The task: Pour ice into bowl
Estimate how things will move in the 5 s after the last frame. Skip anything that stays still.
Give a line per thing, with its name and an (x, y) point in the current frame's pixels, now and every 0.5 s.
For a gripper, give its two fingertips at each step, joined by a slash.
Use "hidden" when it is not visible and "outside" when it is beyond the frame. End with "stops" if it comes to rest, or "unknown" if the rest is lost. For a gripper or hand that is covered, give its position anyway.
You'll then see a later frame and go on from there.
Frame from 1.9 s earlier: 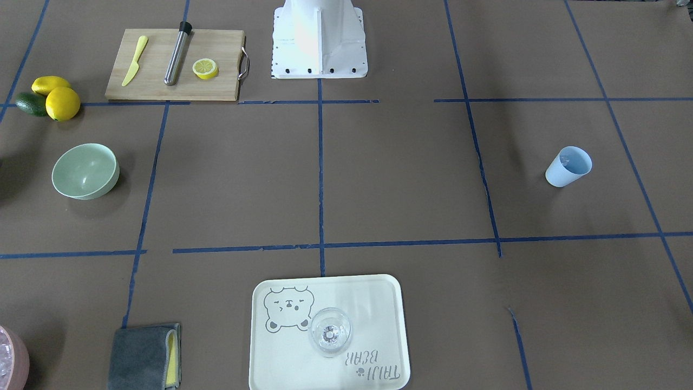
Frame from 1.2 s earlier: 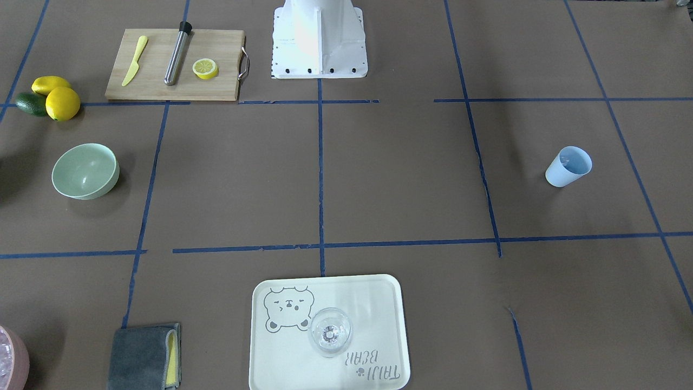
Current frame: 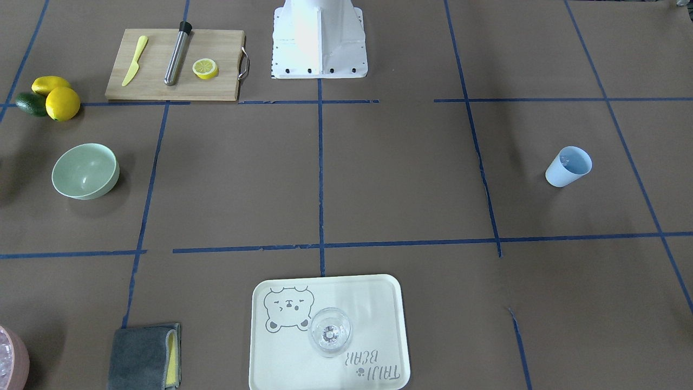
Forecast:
green bowl: (86, 172) (86, 172) (86, 172) (86, 172) (86, 172) (118, 170) (170, 165) (226, 162) (305, 168) (325, 169) (328, 168)
robot's right gripper: outside outside (70, 157)/(26, 165) (70, 166)/(37, 170) (68, 175)/(43, 179) (67, 173)/(65, 173) (107, 167)/(105, 168) (205, 169)/(203, 169) (290, 174)/(288, 174) (303, 172)/(301, 172) (306, 174)/(296, 174)

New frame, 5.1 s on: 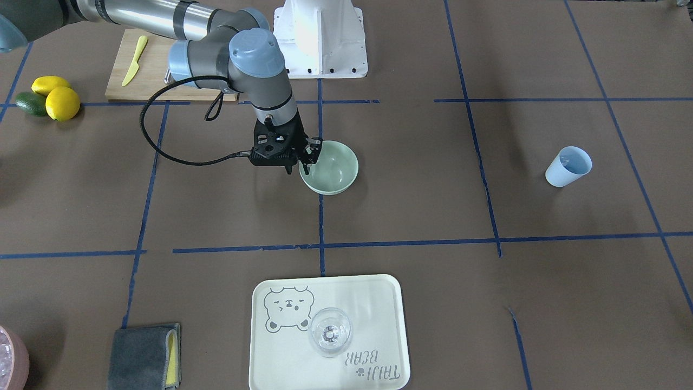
robot's left gripper: outside outside outside outside outside outside outside/(649, 154) (652, 169)/(608, 157) (638, 161)/(597, 152) (613, 160)/(575, 155) (602, 157)/(565, 155)
robot's right gripper: (307, 175)/(293, 175) (252, 187)/(208, 189) (60, 191)/(4, 203) outside outside stops

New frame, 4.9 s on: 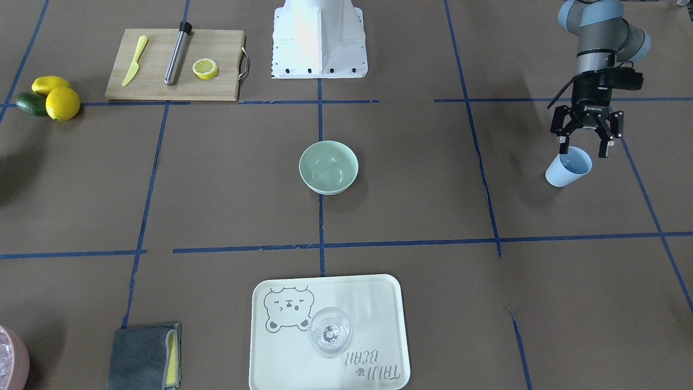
light blue cup: (567, 167) (567, 167) (567, 167) (567, 167) (567, 167) (567, 167) (567, 167) (568, 168) (569, 169) (551, 168) (533, 168)
clear ice cubes: (564, 170) (564, 170) (564, 170) (564, 170) (564, 170) (564, 170) (564, 170) (565, 171) (565, 172) (548, 171) (532, 171)
robot's left gripper: (601, 157)/(564, 154) (601, 156)/(564, 154) (596, 156)/(560, 154) (588, 159)/(553, 158) (580, 168)/(545, 167) (573, 174)/(538, 173) (577, 174)/(543, 174) (583, 175)/(549, 175) (579, 179)/(551, 179) (577, 176)/(550, 175) (574, 177)/(543, 174)

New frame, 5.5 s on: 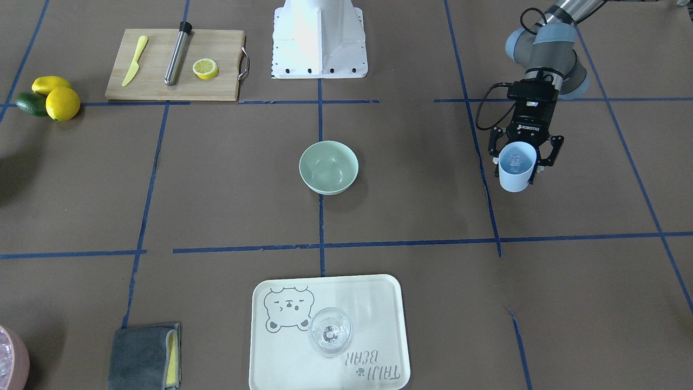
light blue cup: (516, 167) (459, 174) (402, 181) (380, 175) (367, 167) (364, 165) (363, 166) (359, 164) (356, 161) (354, 158) (352, 154)
clear ice cubes: (515, 170) hidden hidden hidden hidden hidden hidden hidden (327, 174) stops
robot's left gripper: (529, 183)/(498, 177) (476, 196)/(447, 190) (417, 202)/(394, 196) (381, 186)/(367, 181) (370, 177)/(364, 176) (372, 180)/(373, 182) (360, 170)/(369, 176) (357, 168)/(370, 175) (355, 169)/(369, 176) (355, 169)/(370, 176) (354, 161)/(362, 170)

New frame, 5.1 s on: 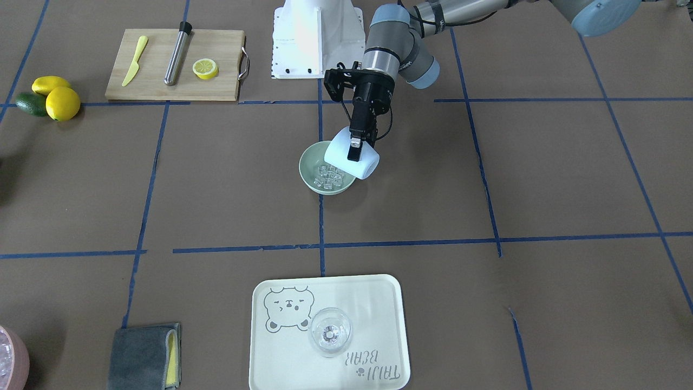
light blue cup: (352, 154) (365, 154) (383, 154) (455, 160) (507, 162) (552, 164) (586, 165) (585, 169) (585, 172) (583, 174) (576, 174)
robot's left gripper: (354, 162)/(360, 171) (368, 167)/(357, 168) (409, 173)/(386, 166) (468, 176)/(439, 168) (542, 177)/(512, 173) (583, 174)/(556, 171) (596, 178)/(568, 176) (601, 180)/(574, 179) (597, 184)/(570, 183) (589, 186)/(563, 185) (582, 185)/(556, 184)

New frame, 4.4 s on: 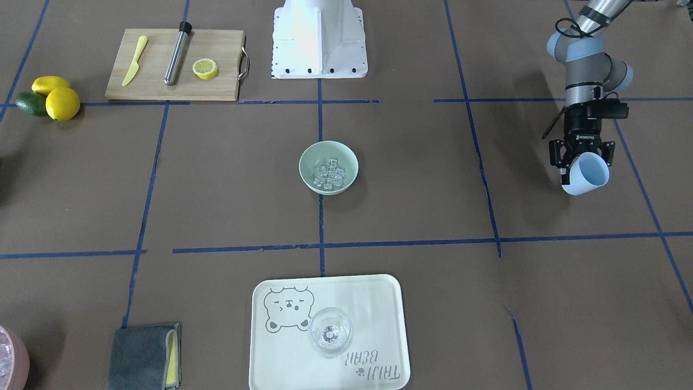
light blue cup: (585, 174) (578, 174) (571, 173) stops
robot's left gripper: (591, 186)/(565, 185) (583, 186)/(557, 184) (582, 183)/(551, 181) (592, 179)/(556, 178) (609, 171)/(572, 169) (614, 181)/(571, 175) (659, 199)/(609, 191) outside/(685, 196) outside outside outside

